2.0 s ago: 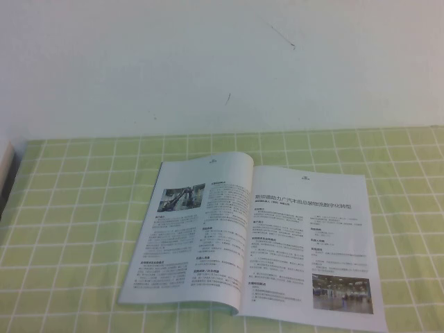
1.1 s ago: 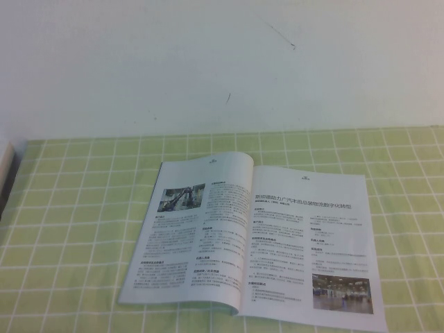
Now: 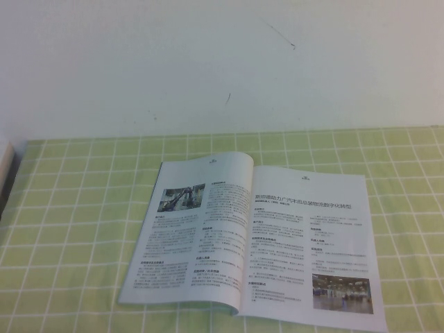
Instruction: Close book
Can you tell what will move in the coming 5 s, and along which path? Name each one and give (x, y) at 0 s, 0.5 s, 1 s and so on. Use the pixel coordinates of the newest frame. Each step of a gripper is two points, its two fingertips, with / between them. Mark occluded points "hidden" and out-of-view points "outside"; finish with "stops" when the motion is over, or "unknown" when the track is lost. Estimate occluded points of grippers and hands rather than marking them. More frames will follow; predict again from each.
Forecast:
left gripper: outside outside outside outside outside outside outside (66, 217)/(68, 230) (112, 175)/(111, 186) (136, 184)/(134, 195) (156, 202)/(154, 211)

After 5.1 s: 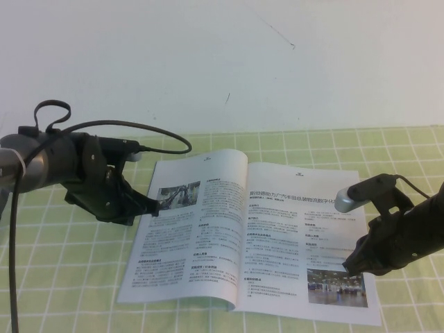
magazine: (249, 237) (278, 239) (303, 240) (307, 240) (307, 245) stops
left gripper: (159, 204)/(157, 214) (221, 217)/(219, 227) (274, 219)/(270, 229) (231, 173)/(226, 185) (111, 213)/(107, 226) (40, 315)/(39, 327) (31, 317)/(32, 327) (22, 318)/(24, 327) outside outside outside
right gripper: (344, 264)/(350, 275) (344, 264)/(350, 275) (354, 256)/(360, 266) (384, 230)/(392, 241) outside outside outside outside outside outside outside

